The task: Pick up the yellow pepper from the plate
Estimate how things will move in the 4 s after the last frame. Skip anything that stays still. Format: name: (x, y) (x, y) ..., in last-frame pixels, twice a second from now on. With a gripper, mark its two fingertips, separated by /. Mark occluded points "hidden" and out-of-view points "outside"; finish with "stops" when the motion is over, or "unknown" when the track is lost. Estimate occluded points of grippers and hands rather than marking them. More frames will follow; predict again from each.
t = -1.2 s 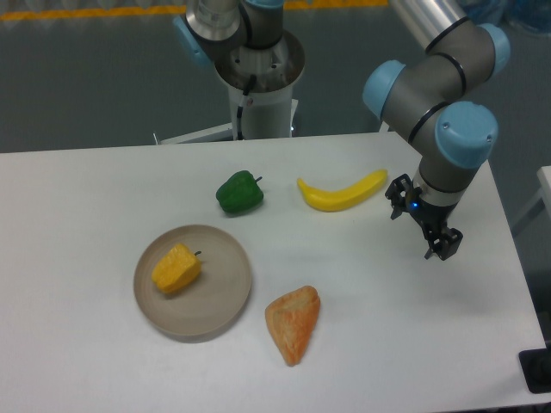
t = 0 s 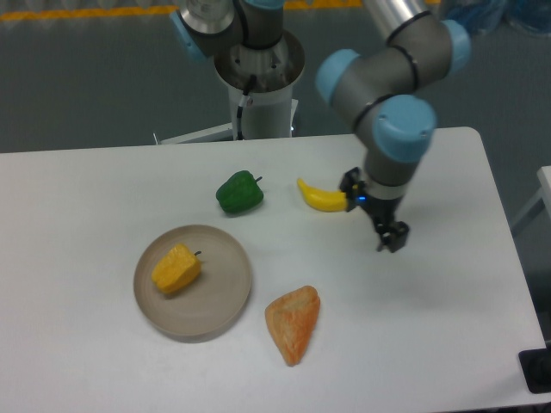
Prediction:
yellow bell pepper: (176, 268) (176, 268) (176, 268) (176, 268) (176, 268) (176, 268) (204, 265) (297, 247) (392, 230)
gripper: (384, 245)/(355, 209) (279, 255)/(252, 220) (215, 257)/(184, 227) (199, 278)/(168, 248) (192, 277)/(161, 248) (184, 277)/(169, 262) (195, 267)/(186, 259) (310, 245)/(299, 237) (408, 227)/(398, 218)

